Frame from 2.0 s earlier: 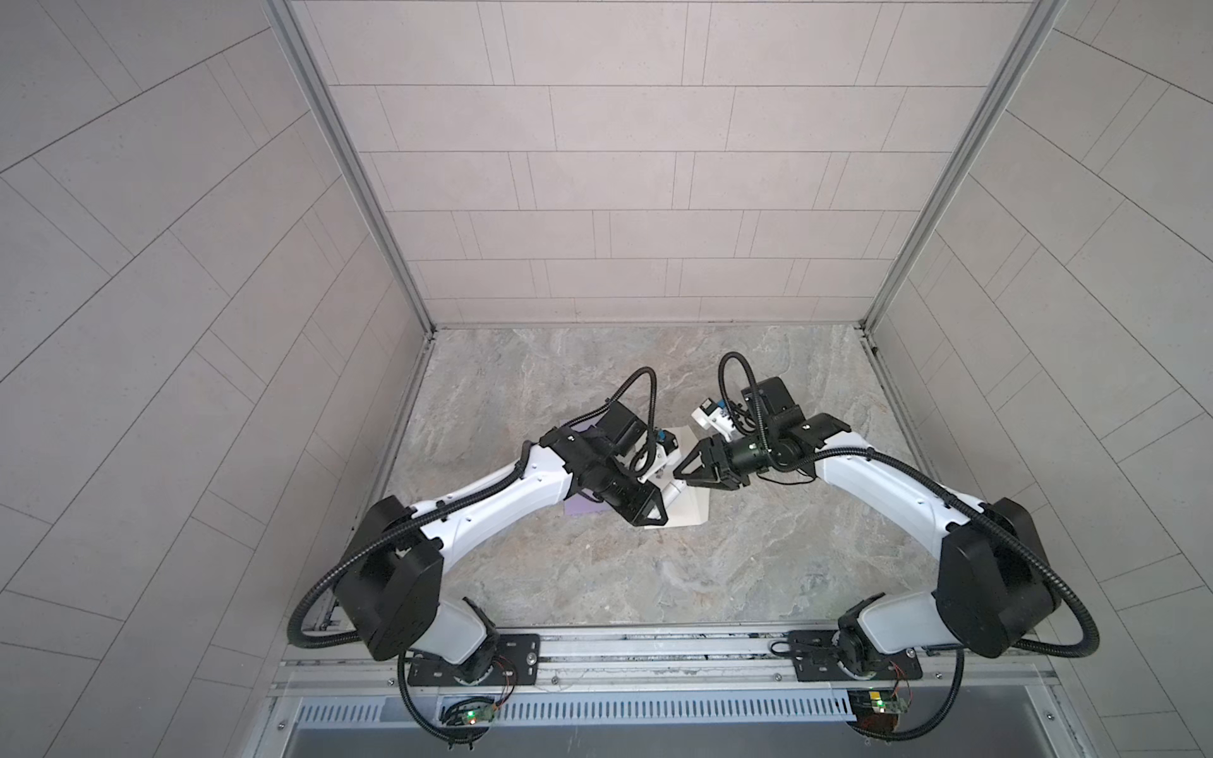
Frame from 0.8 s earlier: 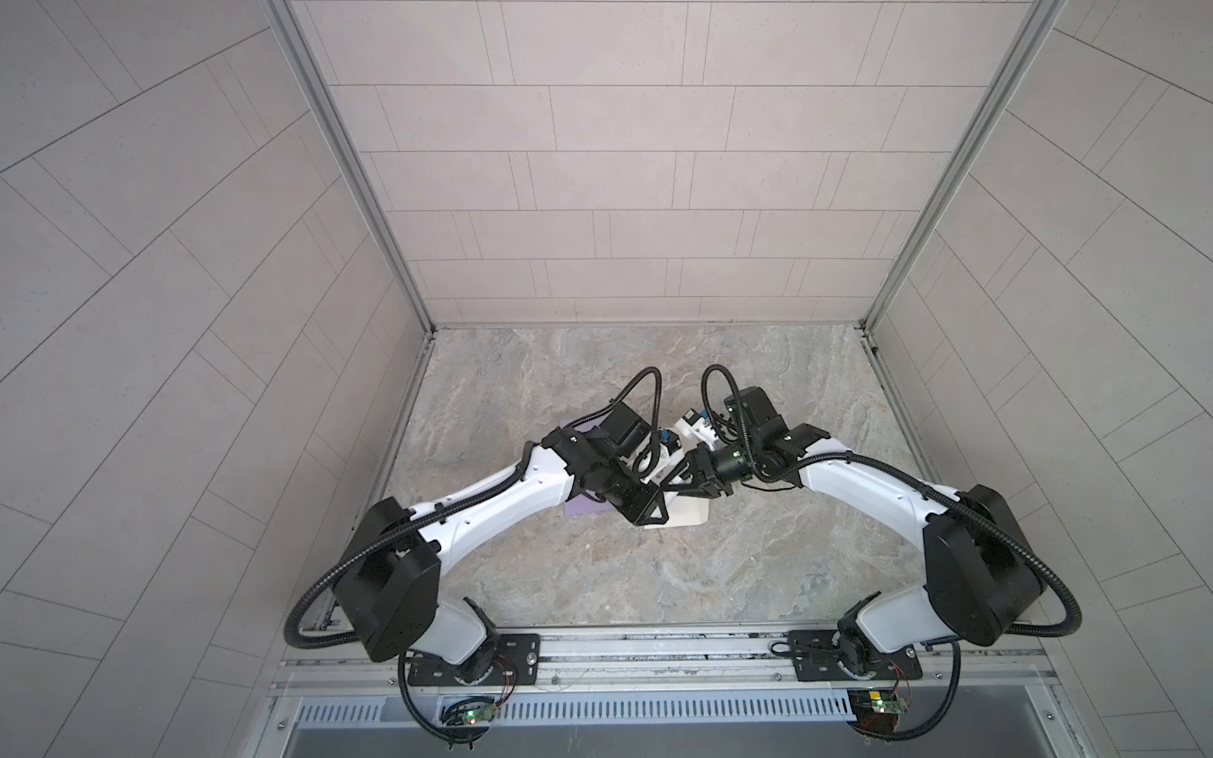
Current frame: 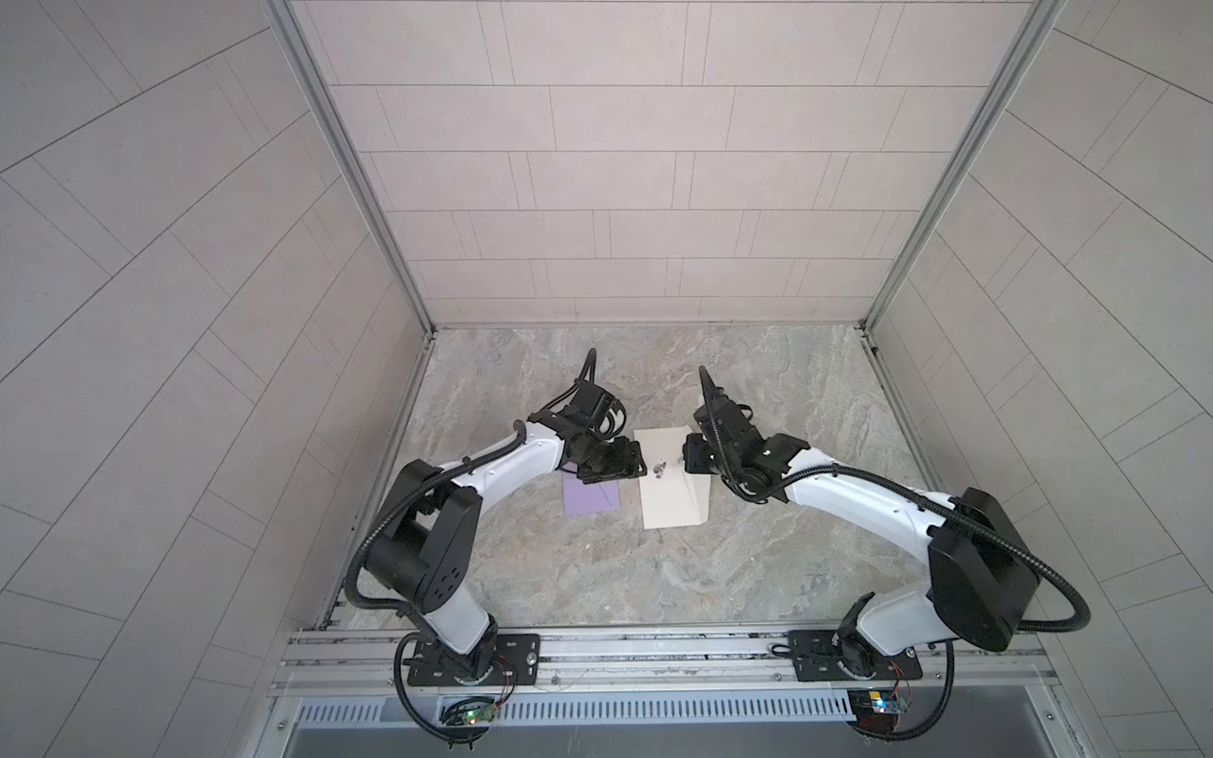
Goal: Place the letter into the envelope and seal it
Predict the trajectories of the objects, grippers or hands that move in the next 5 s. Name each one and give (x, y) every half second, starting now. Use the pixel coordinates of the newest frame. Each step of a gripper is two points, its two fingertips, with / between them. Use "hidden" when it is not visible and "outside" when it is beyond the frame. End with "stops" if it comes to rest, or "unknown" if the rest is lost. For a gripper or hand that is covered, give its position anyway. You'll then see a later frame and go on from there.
cream envelope: (671, 478) (671, 478) (671, 478) (667, 475) (663, 472) (663, 469) (660, 457) (668, 453) (672, 463) (676, 474) (674, 476)
left gripper: (643, 476)/(646, 468) (641, 474)/(644, 468) (641, 474)/(644, 468) (643, 475)/(647, 468) (646, 476)/(650, 468) (648, 486)/(651, 479) (644, 476)/(650, 468) (644, 473)/(648, 464) (643, 486)/(648, 473) (643, 499)/(648, 481) (639, 506)/(646, 487)
right gripper: (684, 459)/(688, 470) (661, 466)/(667, 476) (654, 474)/(660, 485) (653, 467)/(659, 478) (652, 460)/(658, 470) (652, 459)/(658, 469) (650, 464)/(656, 474) (657, 470)/(663, 480) (665, 472)/(671, 480) stops

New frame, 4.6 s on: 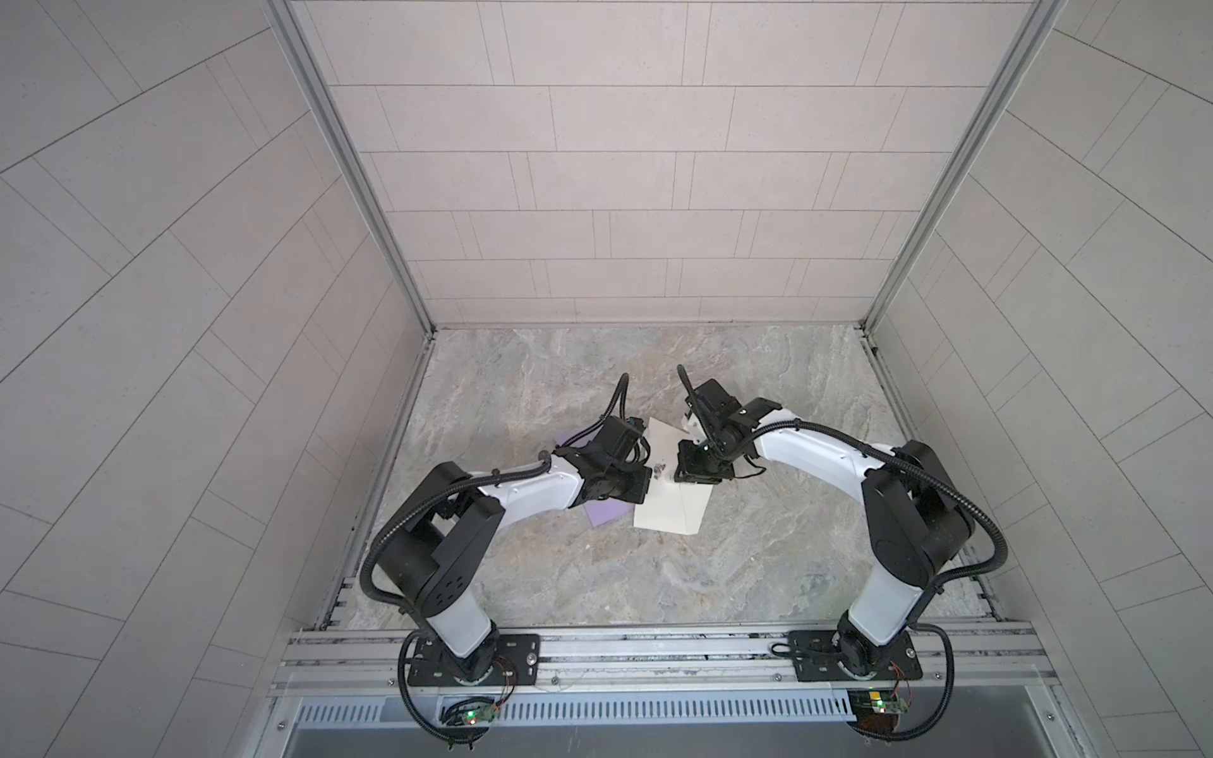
small glue stick cap: (497, 470) (488, 480) (481, 489) (481, 489) (481, 489) (483, 487) (489, 483) stops

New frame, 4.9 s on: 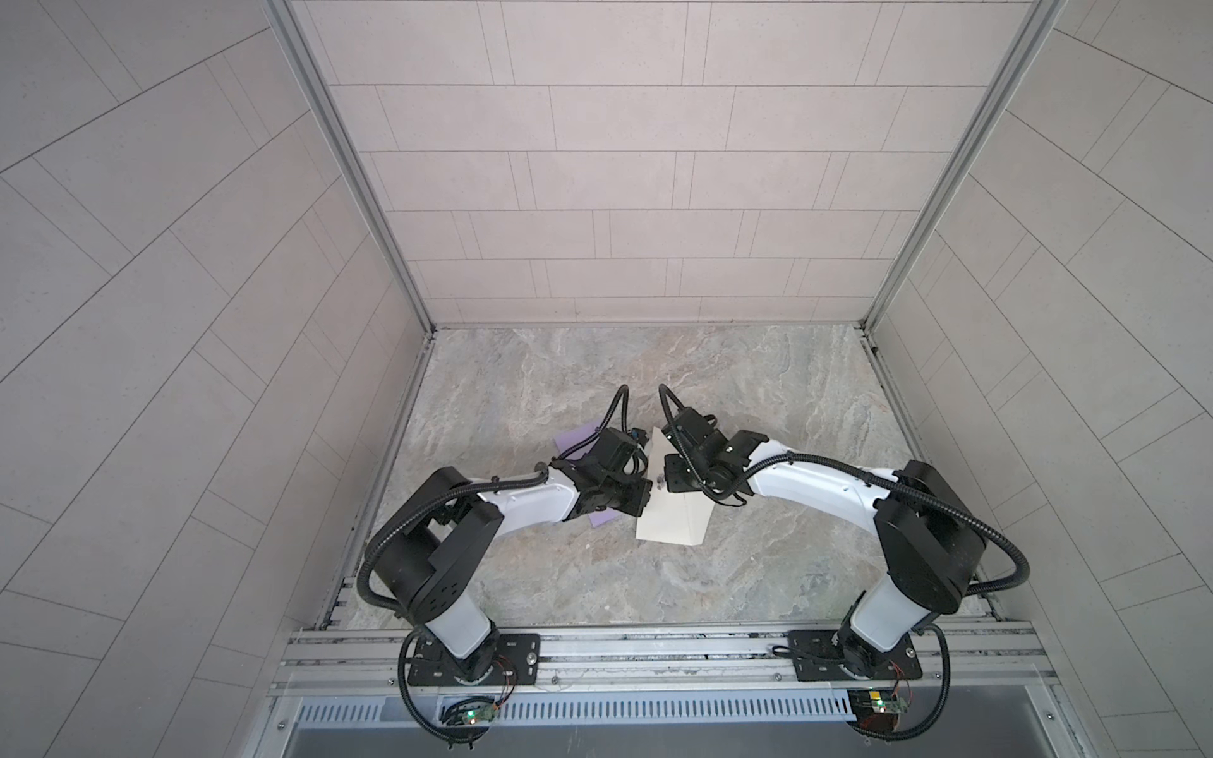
cream envelope: (680, 487) (680, 485) (679, 484) (675, 482) (669, 480) (665, 479) stops
white glue stick: hidden hidden (692, 464) (700, 473) (714, 486) (723, 495) (726, 496) (724, 498) (718, 508) stops
right gripper: (665, 481)/(673, 491) (675, 472)/(682, 483) (684, 462)/(690, 475) (694, 468)/(700, 482) (705, 485)/(712, 499) (717, 486)/(725, 500) (732, 464)/(741, 476) (709, 472)/(716, 483) (696, 476)/(701, 487) (660, 472)/(665, 483) (652, 468)/(657, 480)

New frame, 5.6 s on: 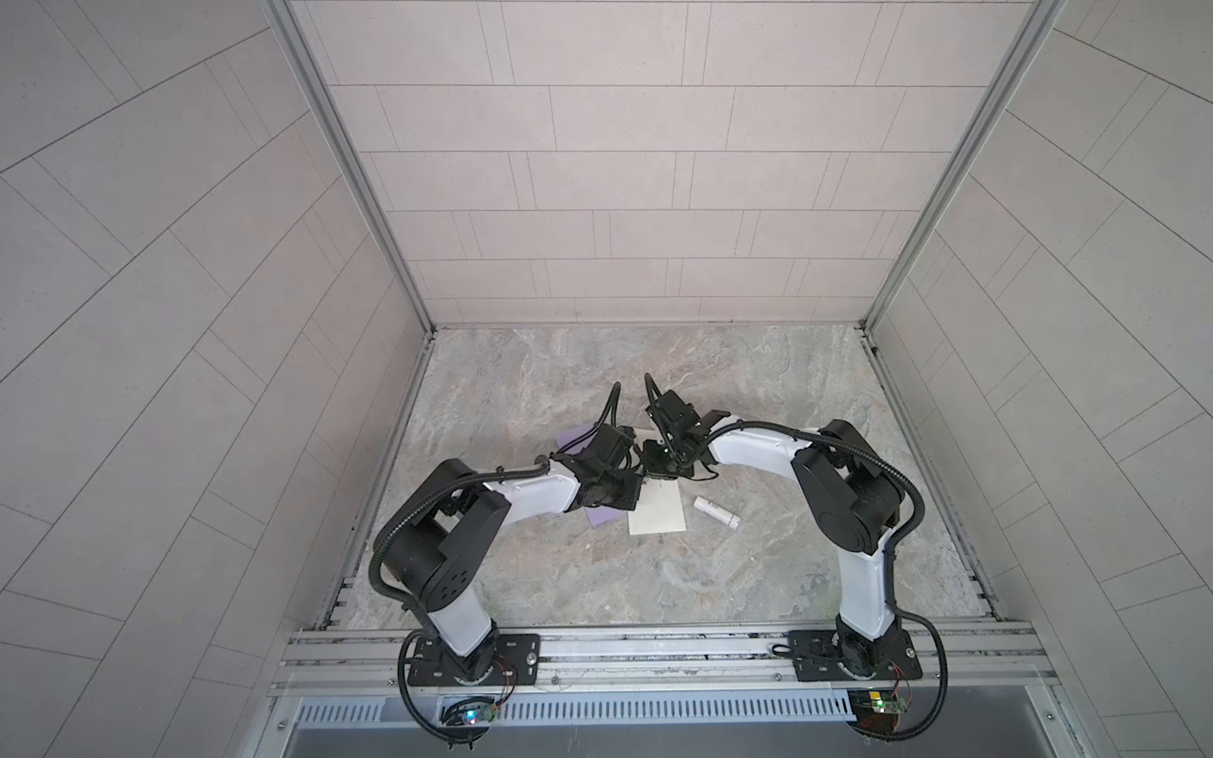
white glue stick: (716, 512) (720, 504) (724, 498) (724, 491) (725, 488) (720, 500) (711, 508) (698, 482) (683, 465) (677, 456) (674, 451)
small glue stick cap: (500, 470) (472, 485) hidden (448, 497) (454, 492) (461, 486) (464, 482) (472, 472) stops
left gripper: (633, 510)/(639, 493) (633, 498)/(639, 483) (631, 476)/(637, 453) (640, 487)/(649, 466) (647, 485)/(653, 465) (651, 486)/(658, 466) (657, 482)/(669, 465) (673, 484)/(686, 472) (675, 471)/(688, 459) (672, 459)/(686, 447) (672, 451)/(684, 440)
right gripper: (643, 464)/(648, 476) (648, 472)/(656, 483) (705, 478)/(716, 491) (720, 490)/(733, 503) (718, 482)/(730, 493) (713, 495)/(730, 507) (706, 507)/(720, 531) (691, 495)/(706, 507) (673, 480)/(686, 488) (667, 469)/(680, 476) (665, 461)/(679, 469)

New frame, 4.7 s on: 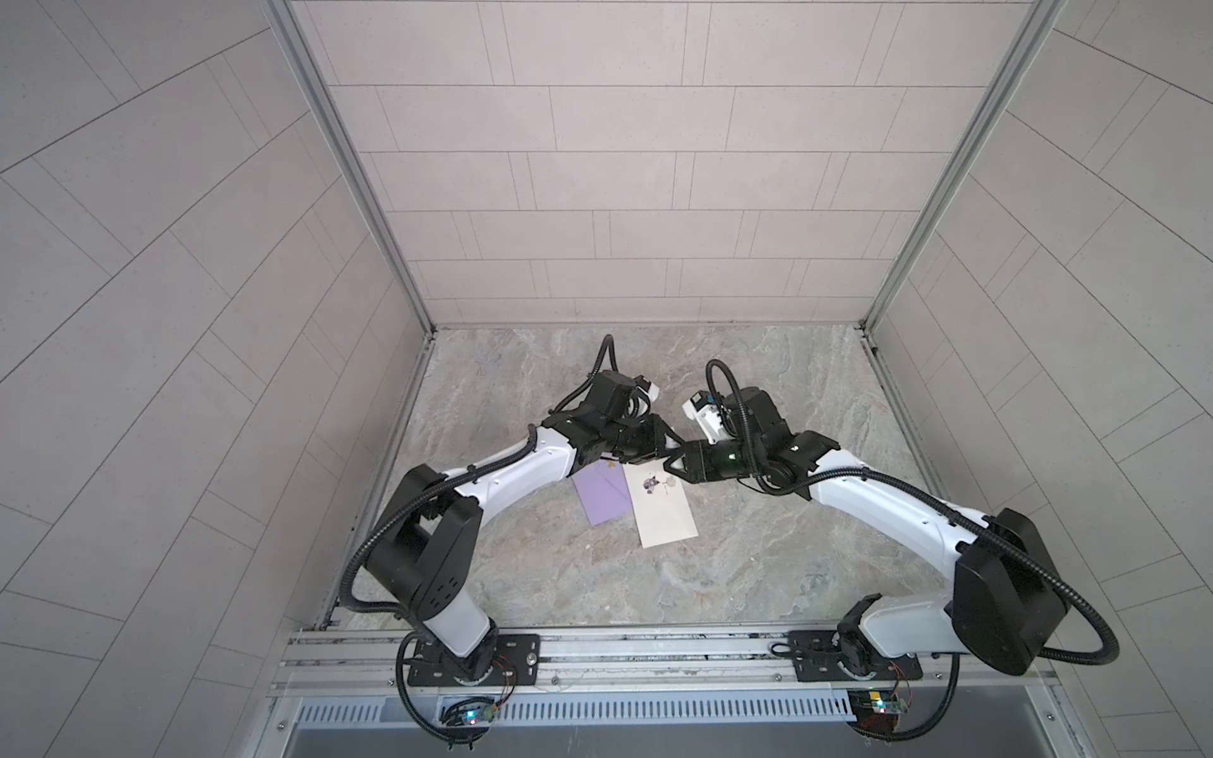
left gripper: (671, 455)/(684, 443) (672, 448)/(683, 438) (665, 441)/(675, 432) (646, 436)/(656, 426) (656, 436)/(665, 427) (667, 436)/(675, 428) (674, 436)/(682, 429) (677, 437)/(685, 429) (680, 438)/(689, 430) (680, 440)/(690, 432) (633, 431)/(641, 424)
right gripper: (665, 464)/(679, 472) (665, 460)/(679, 467) (656, 447)/(669, 452) (633, 423)/(646, 421) (645, 436)/(658, 437) (658, 450)/(670, 454) (667, 459)/(679, 464) (672, 461)/(684, 464) stops

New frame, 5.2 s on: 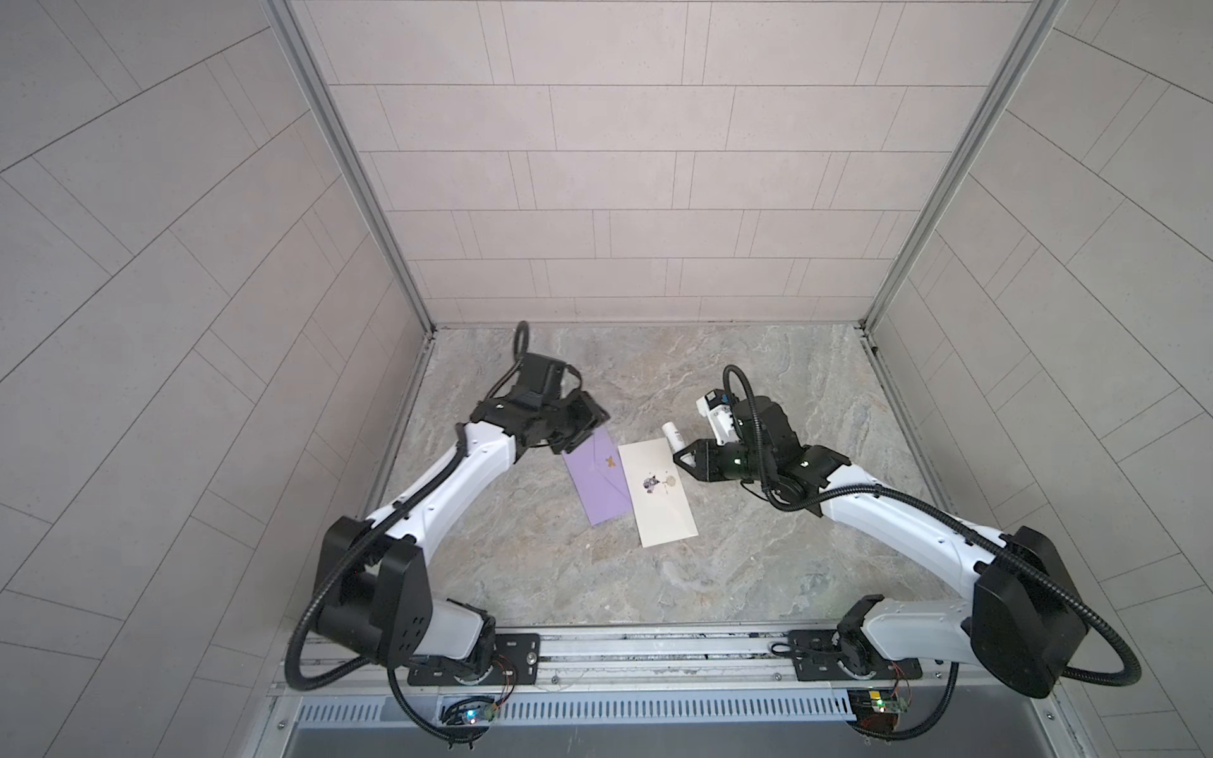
white glue stick: (677, 443) (673, 458) (671, 465) (672, 466) (664, 475) (649, 478) (642, 462) (644, 455) stops
left gripper: (601, 424)/(608, 417) (526, 481)/(553, 471) (499, 502)/(531, 492) (504, 500)/(531, 491) (550, 463)/(563, 457) (597, 439)/(603, 433) (611, 434)/(615, 429) (616, 436)/(619, 428) stops
right gripper: (673, 457)/(686, 455) (670, 472)/(683, 468) (670, 478)/(683, 474) (671, 479)/(684, 475) (665, 489)/(677, 484) (653, 494)/(664, 487) (645, 479)/(657, 472) (648, 472)/(659, 465) stops

